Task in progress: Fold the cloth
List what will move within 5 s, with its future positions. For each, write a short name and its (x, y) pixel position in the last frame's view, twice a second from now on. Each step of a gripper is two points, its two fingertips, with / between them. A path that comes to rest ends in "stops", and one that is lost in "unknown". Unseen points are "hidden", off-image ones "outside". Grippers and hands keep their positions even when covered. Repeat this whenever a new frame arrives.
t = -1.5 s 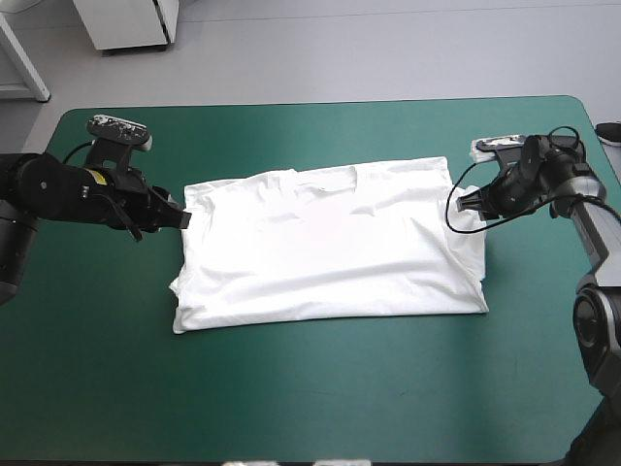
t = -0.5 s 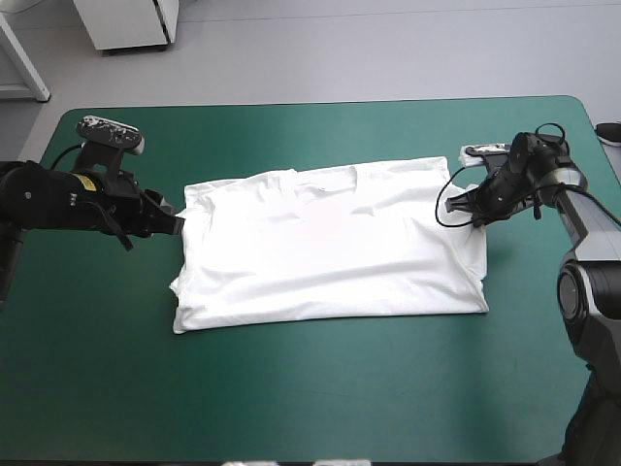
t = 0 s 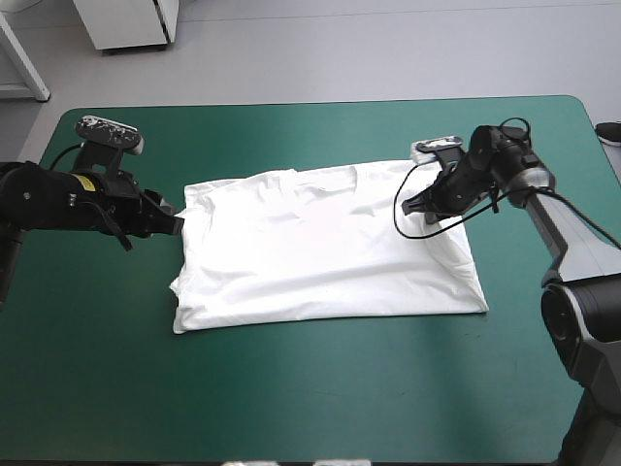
white cloth shirt: (323, 244) (323, 244) (323, 244) (323, 244) (323, 244) (323, 244) (323, 244) (323, 244) (323, 244) (323, 244) (321, 258)
left gripper: (180, 229)/(174, 210) (178, 250)/(170, 230) (177, 271)/(167, 250) (180, 293)/(170, 271) (190, 316)/(183, 295) (200, 327)/(195, 306) (201, 324)/(199, 310) (199, 321)/(198, 314) (199, 320)/(198, 315) (199, 320)/(198, 315) (189, 325)/(187, 318)
right gripper: (424, 210)/(430, 220) (439, 209)/(449, 221) (454, 208)/(468, 222) (467, 225)/(486, 239) (479, 270)/(502, 285) (481, 285)/(505, 300) (474, 282)/(495, 297) (465, 282)/(480, 298) (460, 286)/(471, 301) (456, 292)/(463, 303) (460, 308)/(467, 317)

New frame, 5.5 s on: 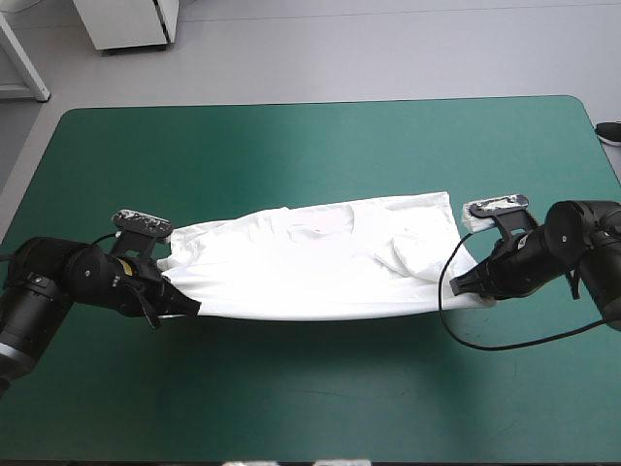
white cloth shirt: (321, 262) (317, 244) (316, 236) stops
left gripper: (183, 310)/(180, 304) (192, 273)/(190, 267) (206, 241)/(204, 235) (208, 230)/(205, 221) (219, 236)/(211, 217) (293, 243)/(287, 226) (322, 246)/(319, 237) (328, 248)/(325, 241) stops
right gripper: (475, 290)/(483, 297) (457, 222)/(464, 229) (440, 186)/(447, 193) (439, 185)/(451, 193) (473, 167)/(498, 180) (490, 186)/(516, 203) (477, 192)/(500, 211) (467, 190)/(477, 211) (452, 200)/(455, 227) (441, 194)/(439, 221) (424, 201)/(425, 220)

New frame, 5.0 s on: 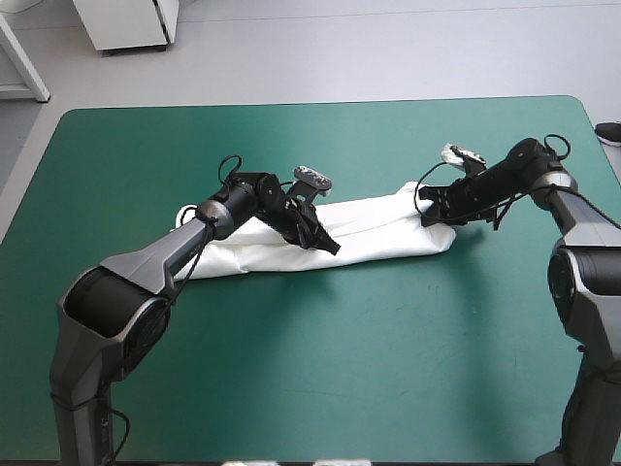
white cloth shirt: (313, 234) (313, 231) (311, 226) (310, 222) (300, 221) (278, 225) (258, 233) (254, 239) stops
left gripper: (328, 249)/(325, 243) (328, 249)/(325, 243) (315, 231)/(312, 225) (299, 210)/(296, 203) (241, 174)/(239, 168) (165, 141)/(163, 134) (150, 139)/(148, 132) (147, 142)/(145, 135) (144, 147)/(142, 139) (146, 162)/(144, 154) (146, 165)/(145, 157)
right gripper: (424, 201)/(425, 220) (422, 187)/(424, 204) (421, 176)/(422, 192) (420, 167)/(420, 182) (391, 162)/(390, 175) (321, 173)/(319, 185) (244, 201)/(241, 212) (229, 202)/(224, 221) (312, 150)/(311, 167) (351, 173)/(350, 193) (340, 193)/(339, 216)

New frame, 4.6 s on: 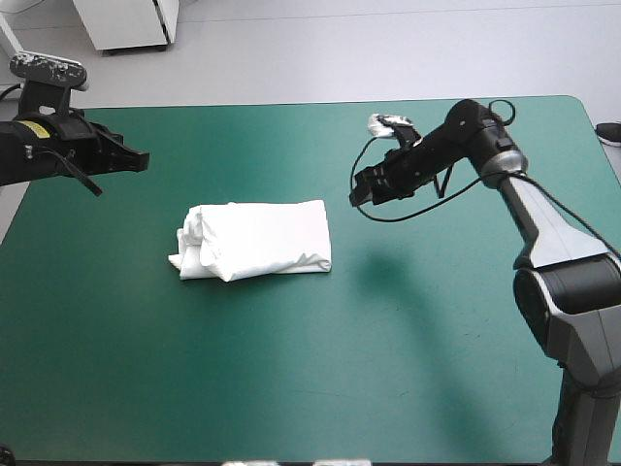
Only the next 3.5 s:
white cloth shirt: (254, 240) (254, 240) (254, 240) (266, 237) (360, 208) (437, 207) (500, 229) (516, 235)
right gripper: (356, 182)/(354, 203) (336, 196)/(335, 219) (318, 212)/(318, 234) (327, 220)/(330, 234) (416, 188)/(421, 200) (490, 191)/(501, 207) (553, 224)/(570, 249) (568, 222)/(587, 248)

